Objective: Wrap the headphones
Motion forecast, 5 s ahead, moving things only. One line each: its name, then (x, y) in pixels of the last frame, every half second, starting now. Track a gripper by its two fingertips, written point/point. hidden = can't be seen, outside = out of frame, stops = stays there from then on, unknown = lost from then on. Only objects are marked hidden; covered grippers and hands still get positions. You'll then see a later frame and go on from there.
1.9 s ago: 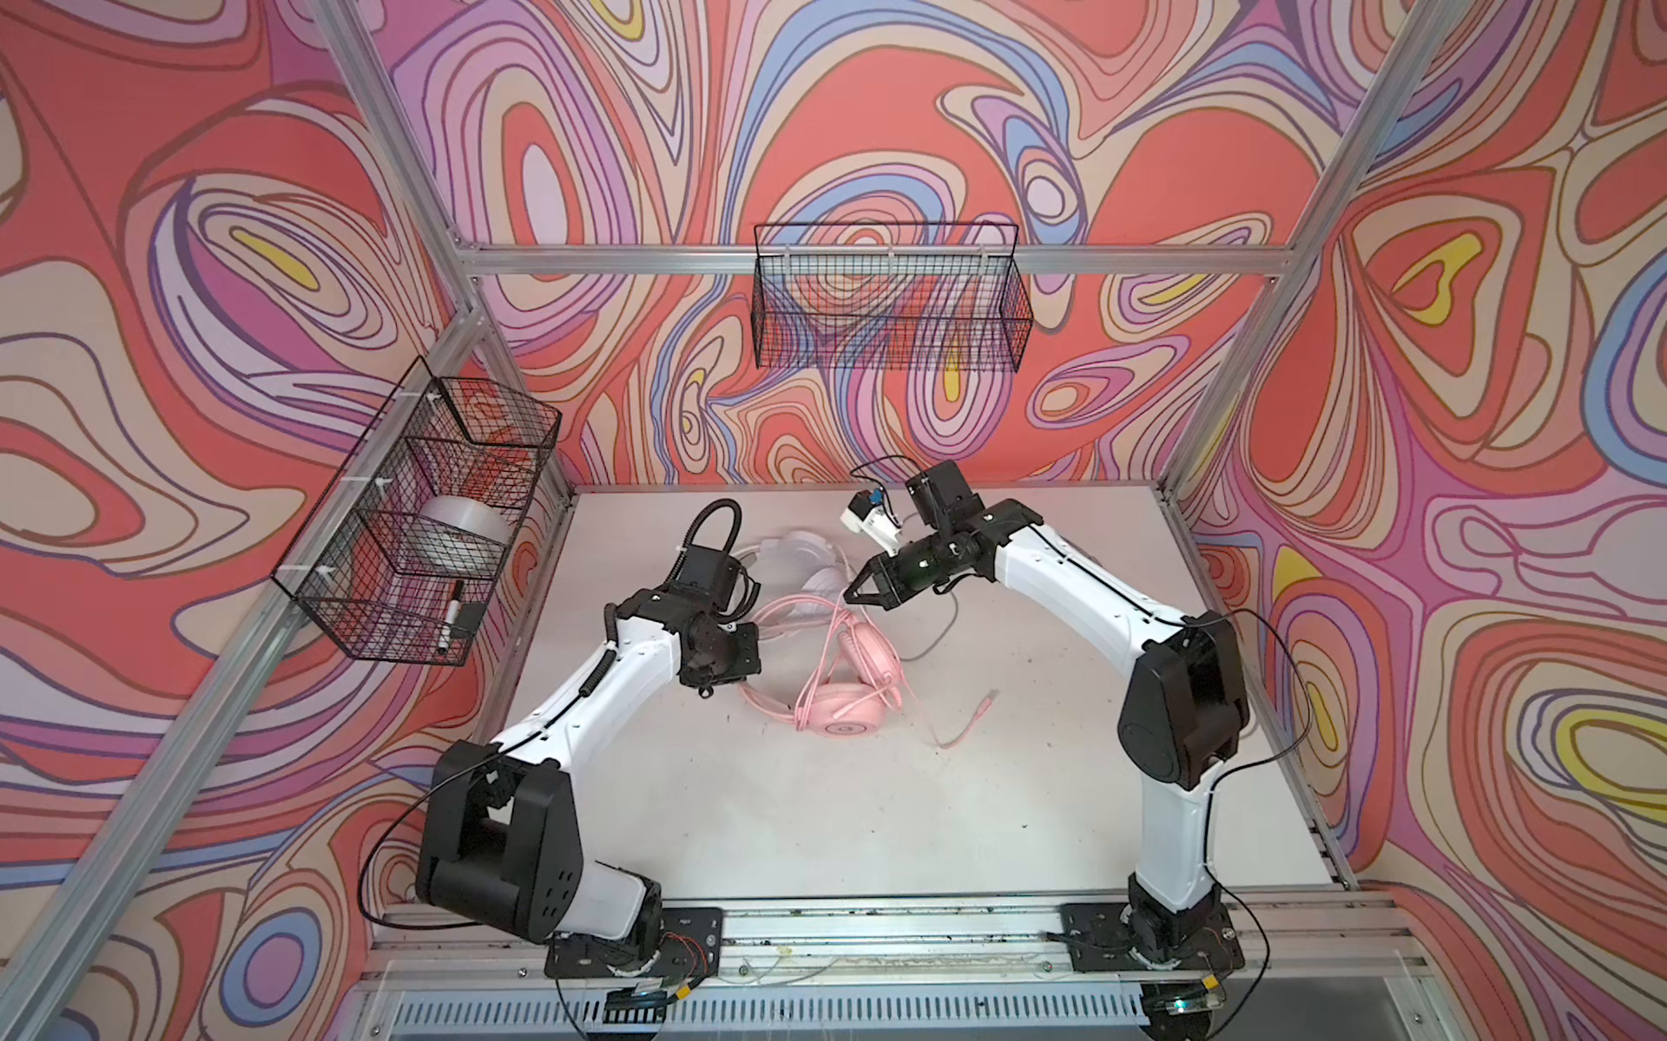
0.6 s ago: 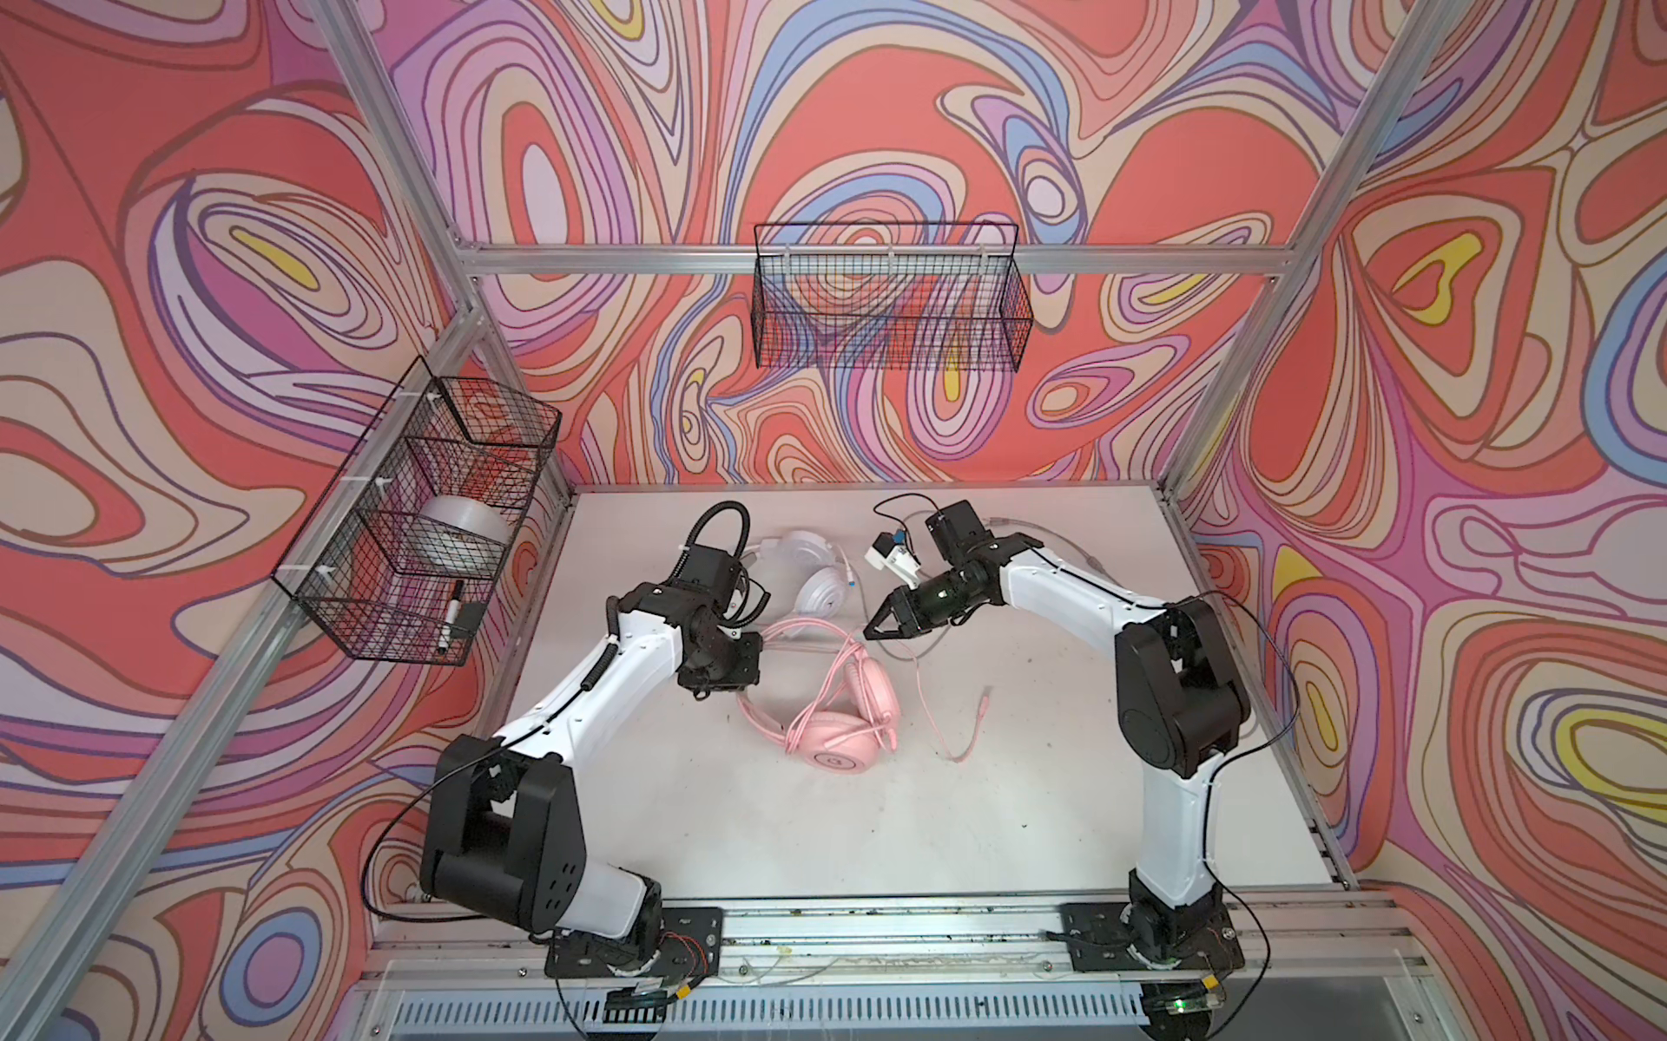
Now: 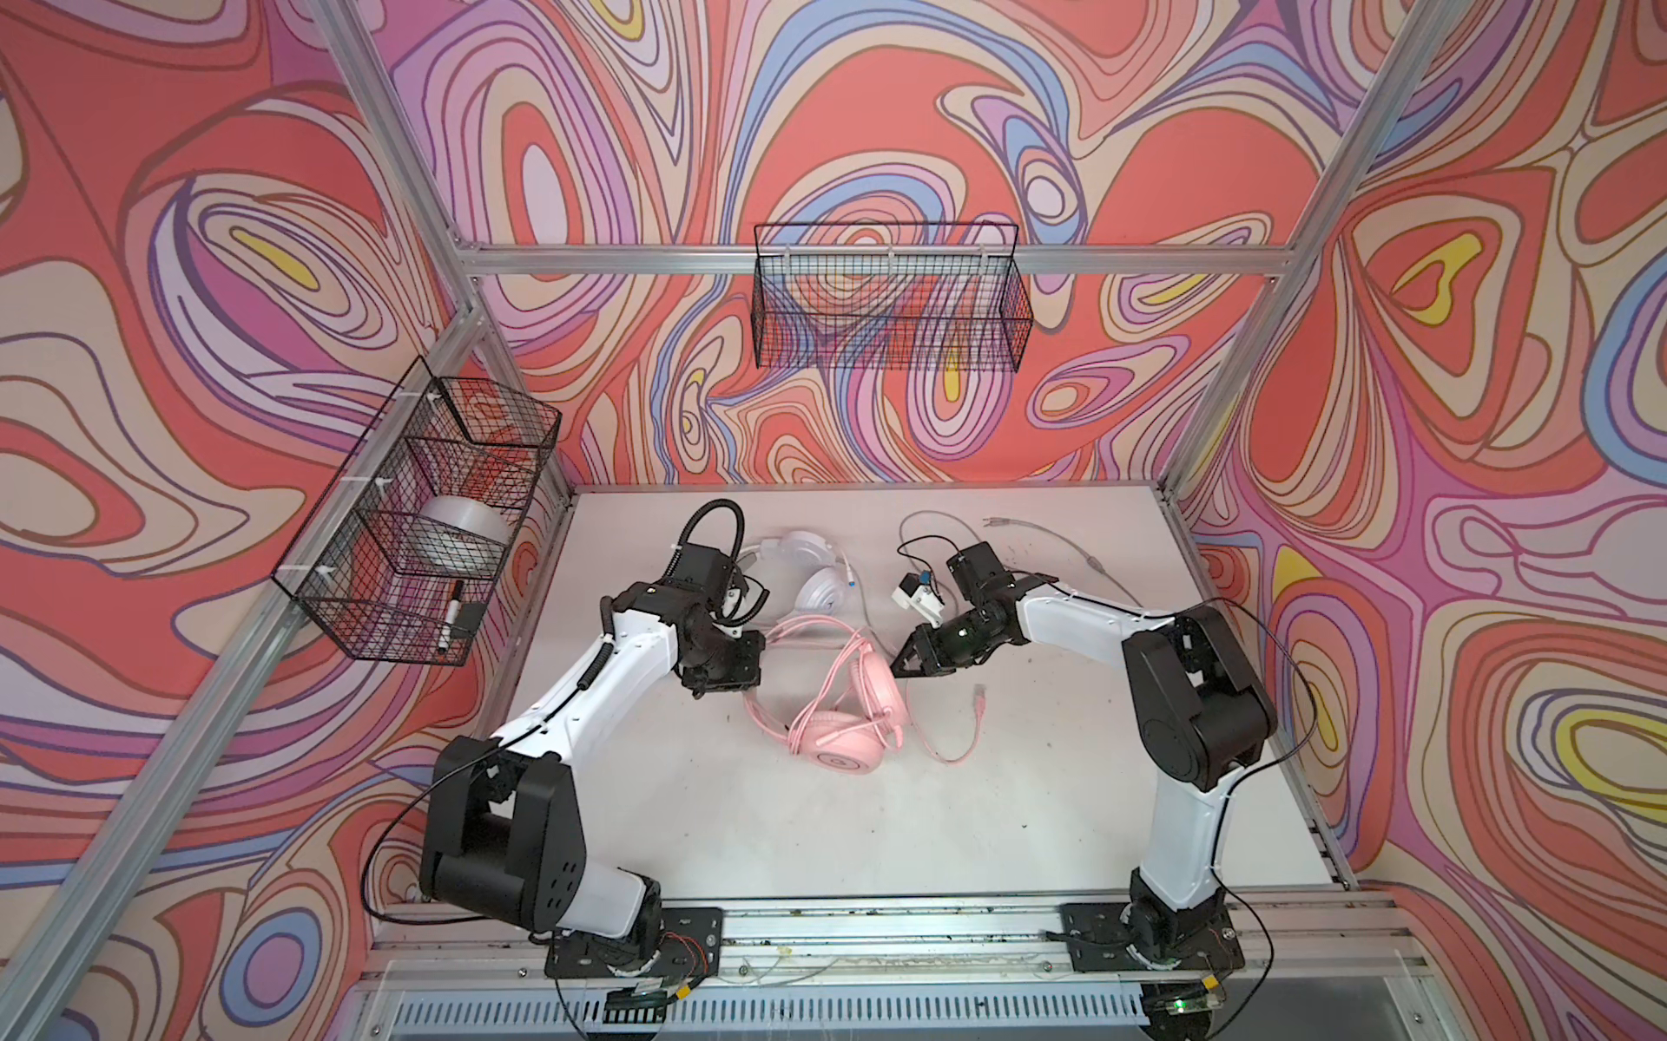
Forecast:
pink headphones: (836, 700) (841, 679) (833, 647) (826, 624) (820, 617) (815, 609) (810, 606) (808, 604) (806, 604) stops
robot's left gripper: (755, 681)/(758, 681) (762, 671)/(765, 671) (759, 654)/(761, 653) (755, 647)/(757, 645) (749, 648)/(751, 646) (745, 644)/(747, 642) (742, 644)/(744, 642) (742, 642)/(744, 640) (741, 642)/(743, 640) (737, 643)/(739, 641) (722, 657)/(724, 655)
robot's right gripper: (891, 673)/(896, 672) (898, 698)/(903, 698) (901, 713)/(907, 713) (902, 716)/(909, 716) (903, 717)/(911, 718) (907, 720)/(917, 720) (907, 722)/(921, 723) (910, 727)/(922, 727) (911, 730)/(922, 731) stops

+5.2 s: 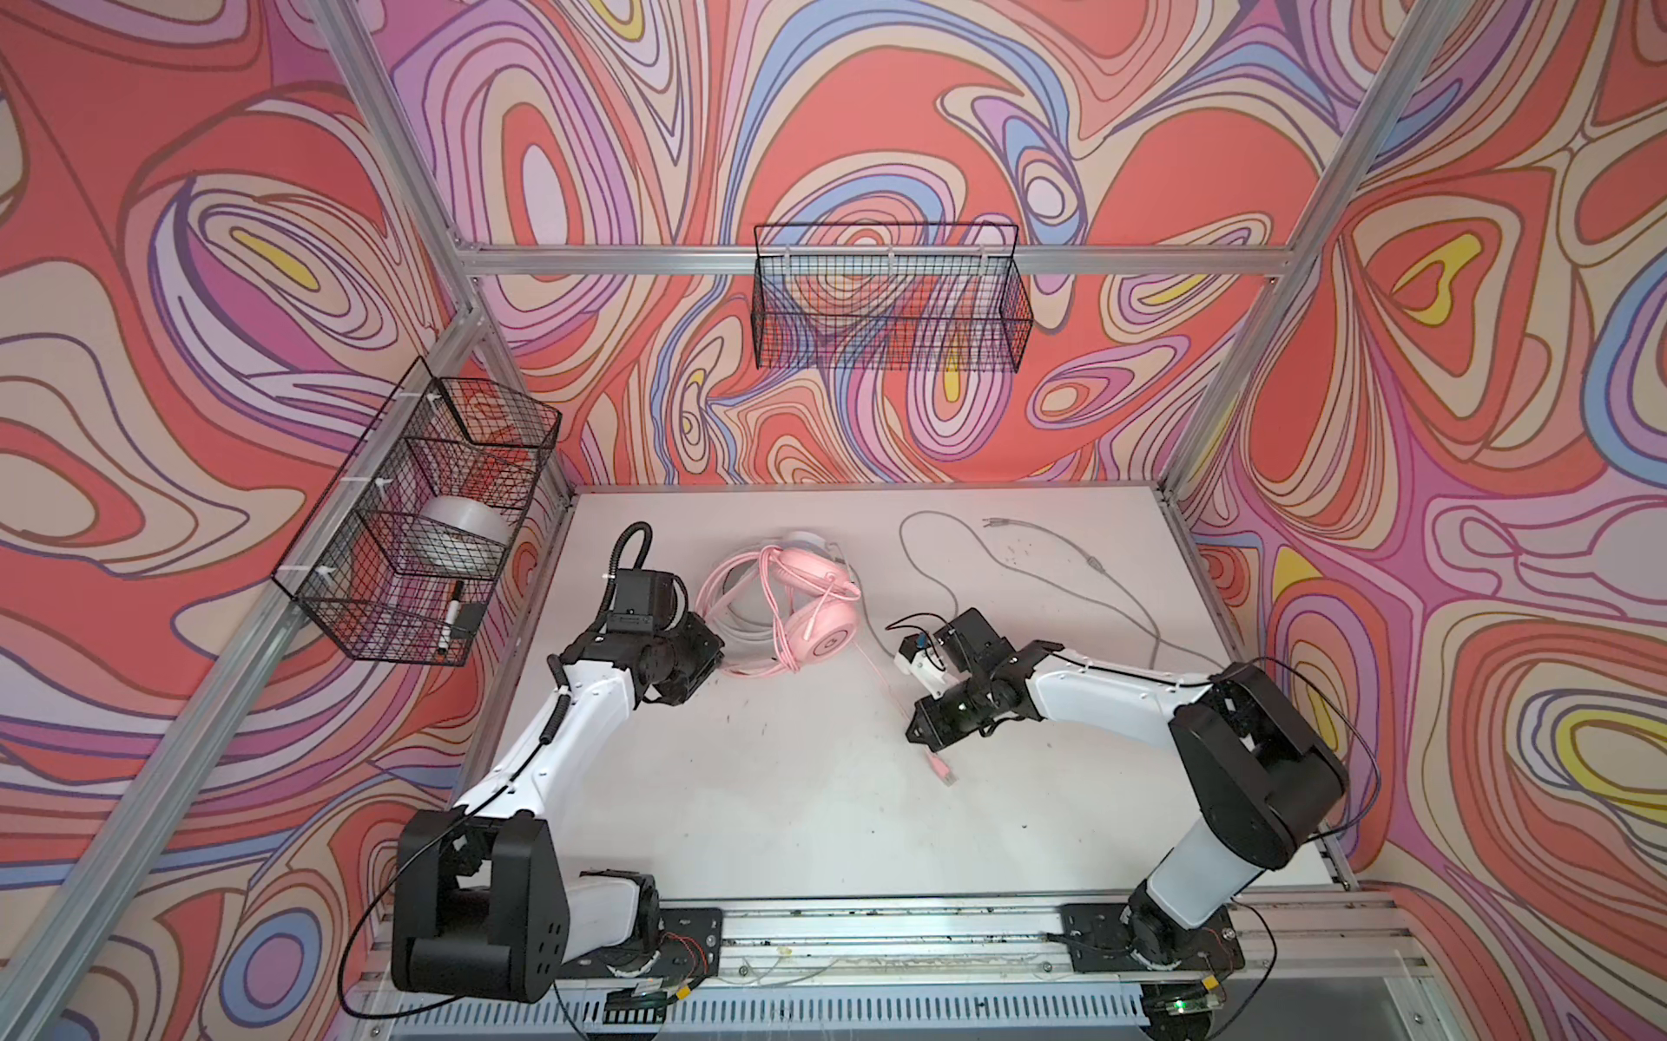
pink headphones: (789, 606) (784, 604) (800, 591) (807, 586) (810, 583) (820, 590) (825, 615) (823, 632) (823, 651) (825, 666) (829, 675)
robot's left gripper: (718, 657)/(720, 655) (717, 657)/(718, 654) (737, 644)/(739, 642) (737, 638)/(738, 635) (740, 632)/(742, 629) (748, 636)/(750, 634) (733, 644)/(736, 642) (736, 648)/(739, 647) (741, 651)/(744, 651) (742, 660)/(745, 660) (750, 661)/(753, 661)
robot's right gripper: (909, 737)/(912, 736) (901, 725)/(904, 723) (894, 712)/(896, 709) (889, 731)/(892, 728) (856, 731)/(857, 728) (820, 702)/(820, 699) (809, 685)/(809, 682) (809, 680)/(810, 677) stops

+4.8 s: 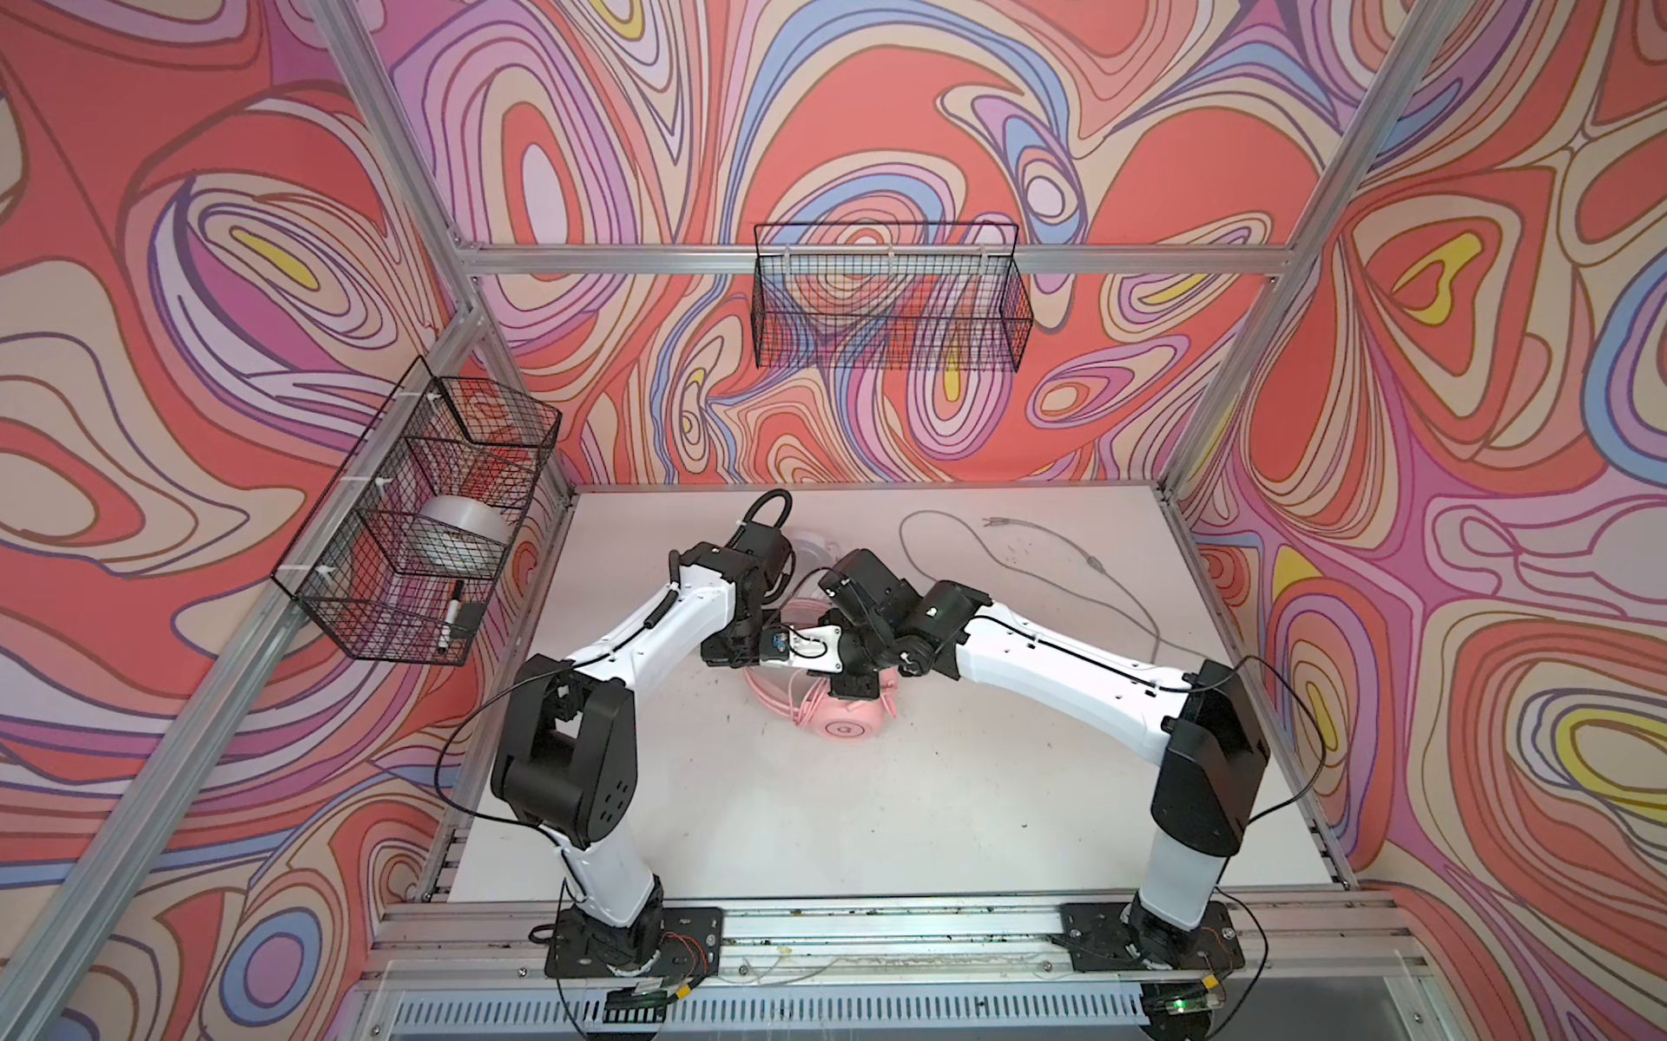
pink headphones: (826, 677) (836, 671) (849, 661) (849, 651) (843, 643) (841, 643) (838, 649) (834, 657) (832, 663) (833, 666) (830, 682)
robot's right gripper: (811, 672)/(811, 668) (820, 659)/(820, 655) (835, 644)/(835, 640) (845, 641)/(846, 638) (847, 634)/(849, 632) (847, 634)/(851, 631) (849, 634)/(855, 628) (860, 622)/(871, 614) (859, 620)/(874, 609) (859, 606)/(884, 591) (860, 590)/(885, 578)

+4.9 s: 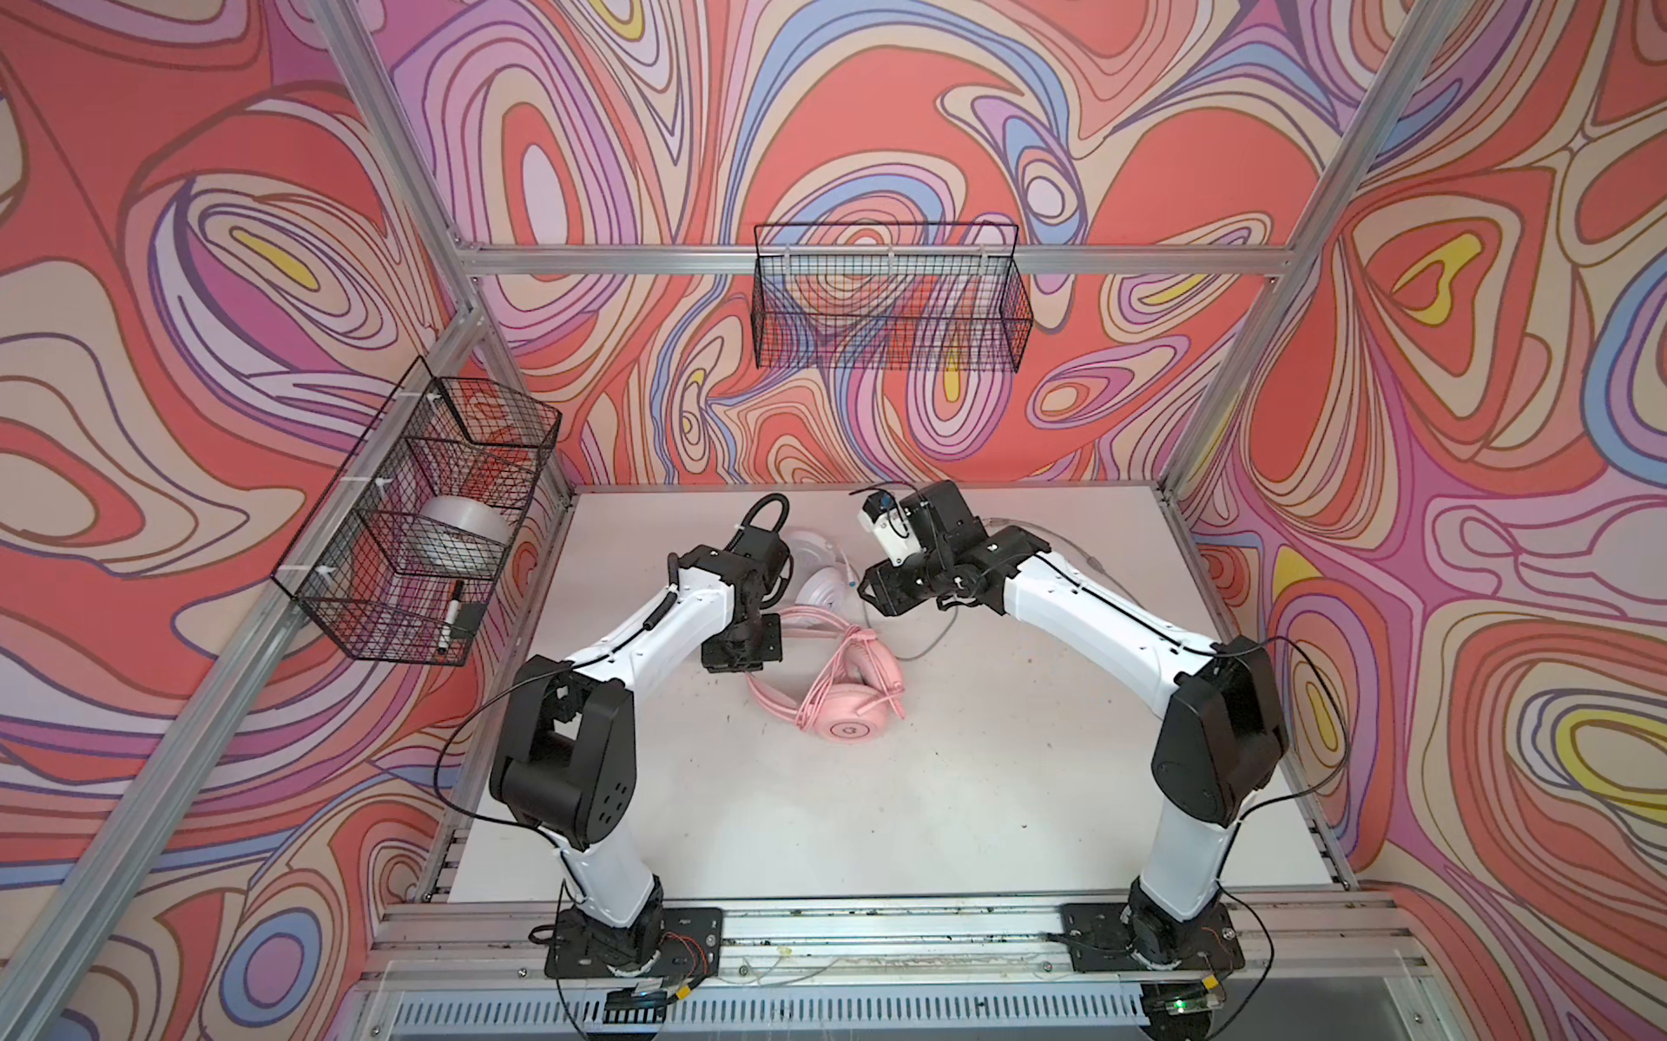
pink headphones: (833, 679) (820, 688) (806, 697) stops
robot's left gripper: (748, 668)/(751, 667) (735, 690)/(738, 689) (728, 710)/(731, 709) (728, 714)/(735, 711) (724, 719)/(748, 709) (714, 715)/(759, 697) (701, 667)/(759, 644) (701, 618)/(761, 600) (701, 619)/(753, 601) (711, 626)/(747, 612) (722, 622)/(738, 616)
robot's right gripper: (861, 591)/(886, 578) (893, 576)/(924, 566) (913, 596)/(966, 586) (919, 603)/(972, 596) (919, 600)/(972, 594) (918, 574)/(974, 572) (924, 557)/(983, 557) (904, 569)/(963, 557) (885, 611)/(940, 594) stops

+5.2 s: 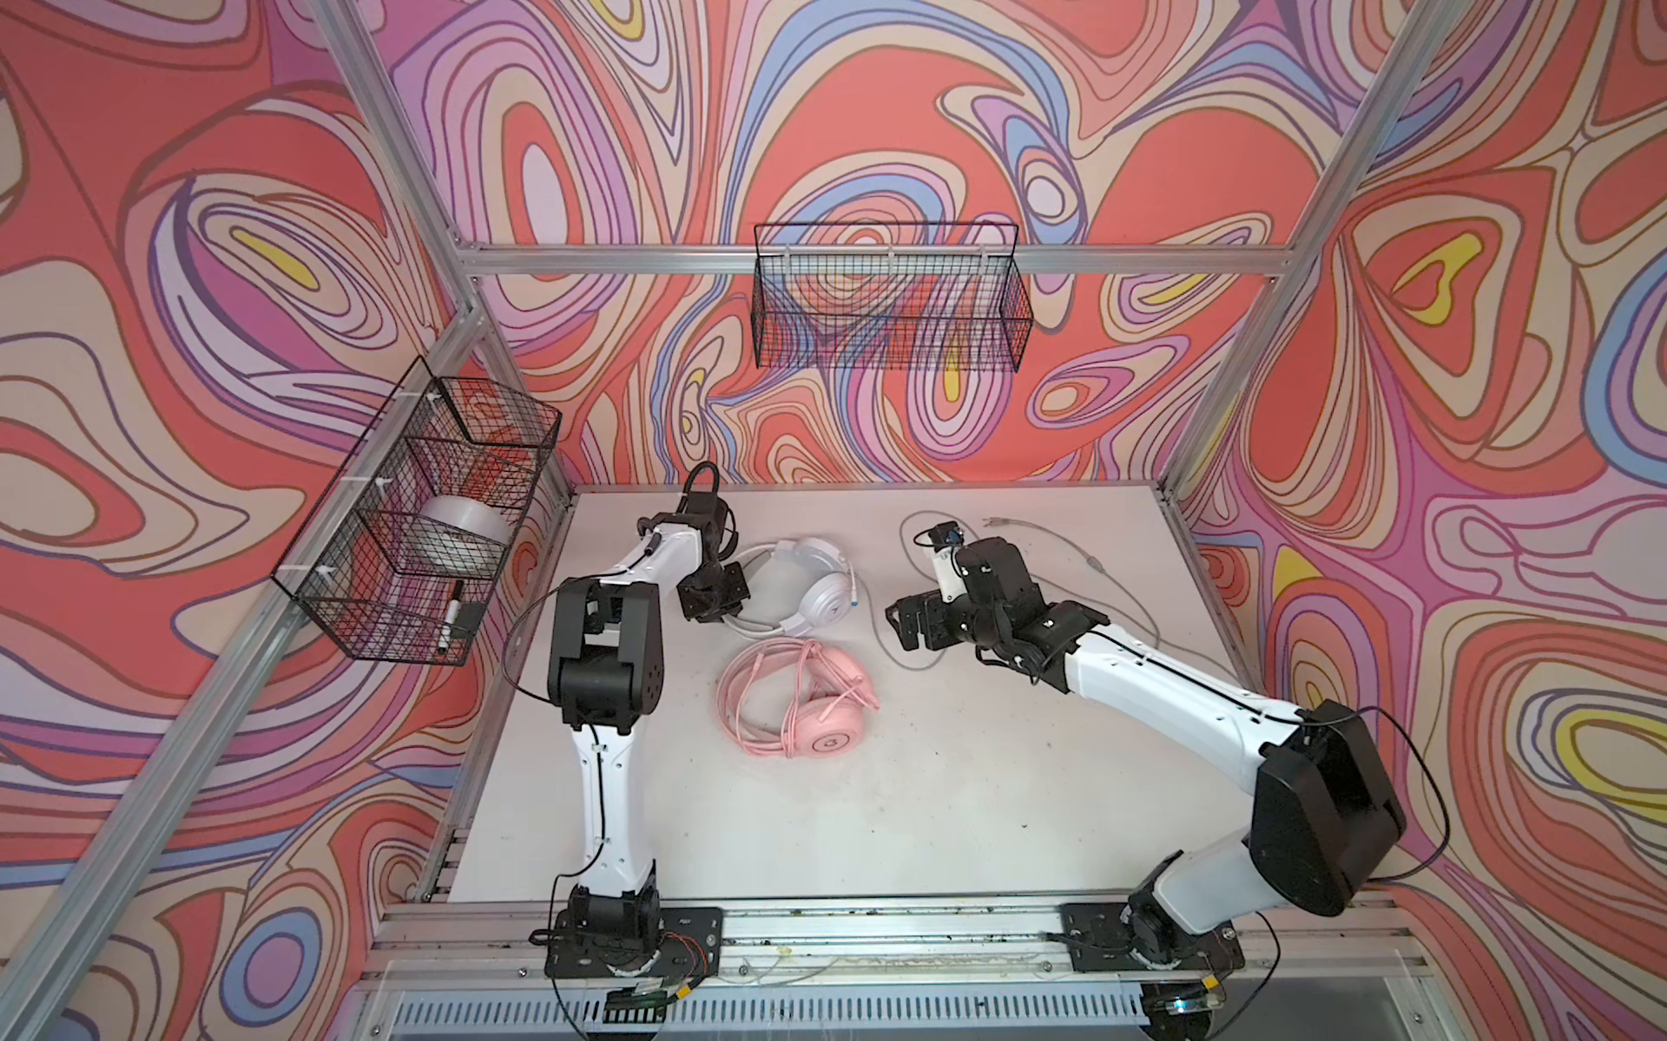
white headphones: (800, 586) (799, 590) (798, 580) (809, 541) (818, 523) (824, 505) stops
robot's left gripper: (724, 619)/(736, 615) (727, 617)/(731, 615) (731, 614)/(735, 612) (740, 570)/(744, 568) (747, 553)/(750, 551) (754, 541)/(757, 539) stops
robot's right gripper: (888, 613)/(944, 597) (890, 616)/(946, 600) (900, 612)/(956, 596) (916, 614)/(965, 597) (891, 619)/(928, 597) (878, 623)/(907, 606) (884, 646)/(905, 633) (883, 634)/(908, 619) (876, 628)/(896, 614) (882, 618)/(883, 617) (912, 615)/(913, 613)

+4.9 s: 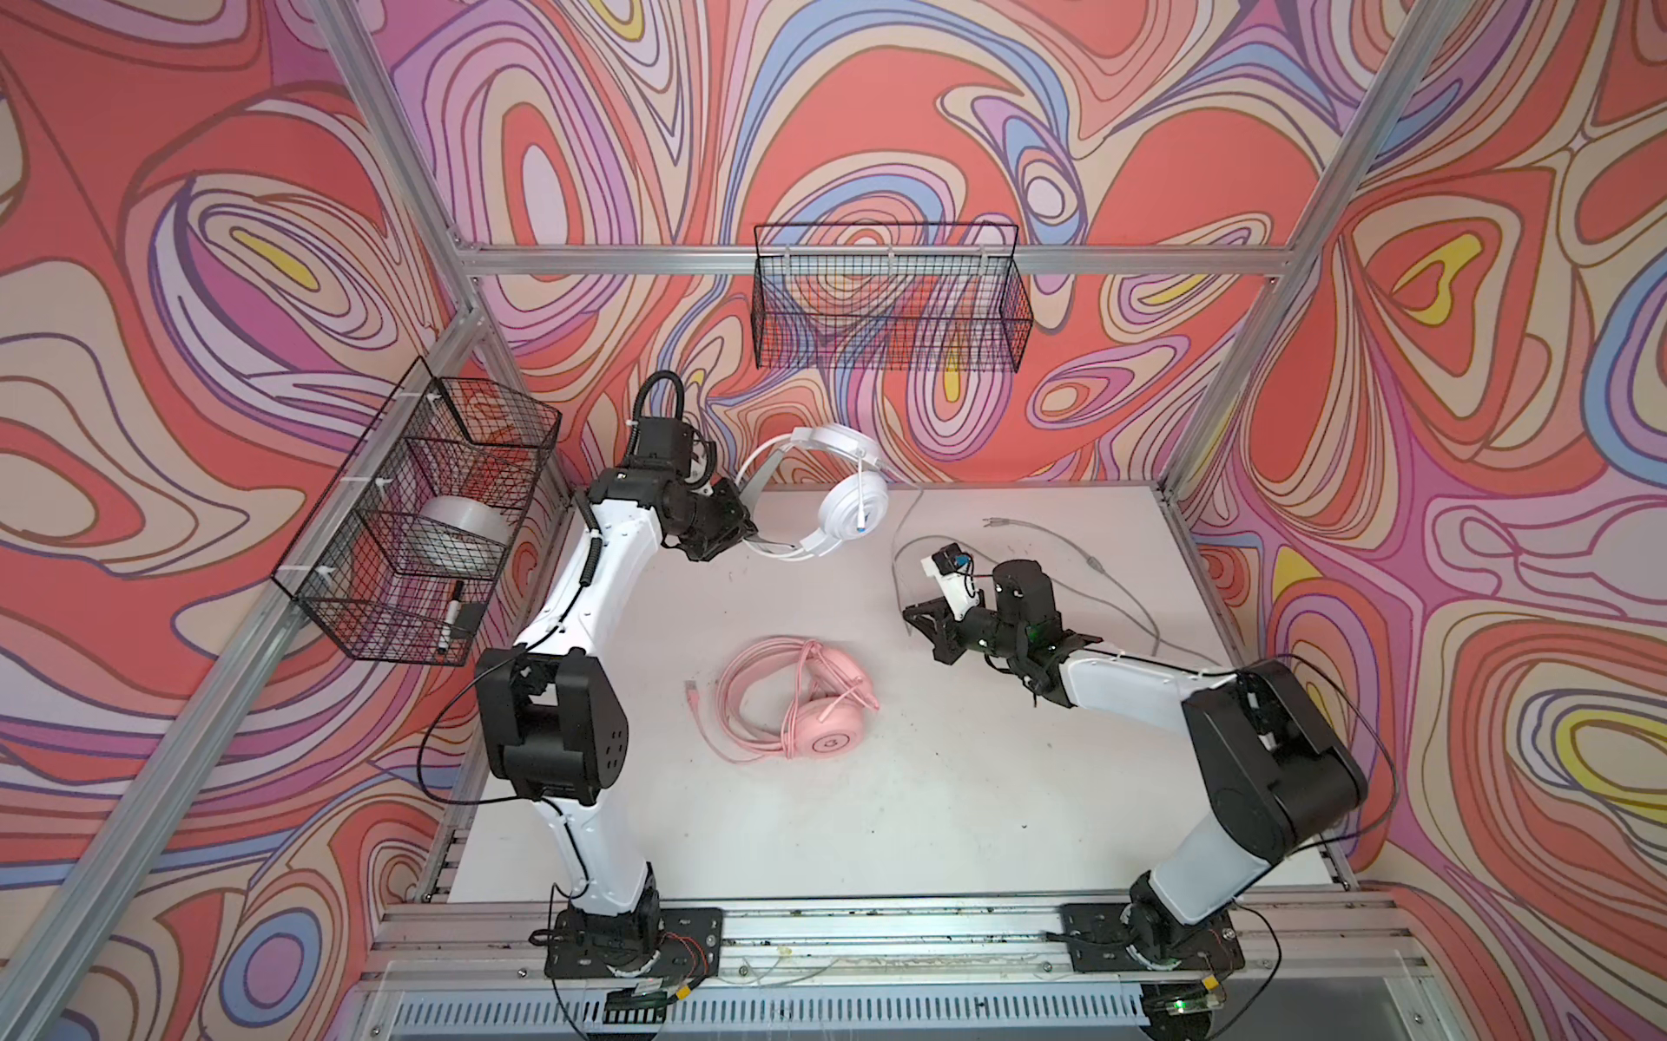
white headphones: (823, 492) (815, 498) (807, 513) (827, 554) (832, 587) (843, 608) (855, 613) (868, 605) (873, 584) (875, 567) (874, 557)
robot's left gripper: (753, 531)/(756, 529) (749, 543)/(752, 541) (739, 558)/(742, 555) (742, 575)/(746, 573) (743, 587)/(747, 587) (765, 594)/(769, 594) (781, 596)/(784, 596) (799, 592)/(802, 592) (803, 580)/(807, 580) (805, 572)/(808, 572) (806, 566)/(809, 565)
robot's right gripper: (905, 613)/(907, 612) (956, 644)/(958, 643) (925, 685)/(926, 683) (894, 648)/(895, 646) (906, 585)/(907, 583) (902, 548)/(903, 546) (888, 545)/(889, 544) (886, 577)/(893, 572) (876, 570)/(888, 562) (873, 548)/(887, 539) (865, 552)/(878, 544)

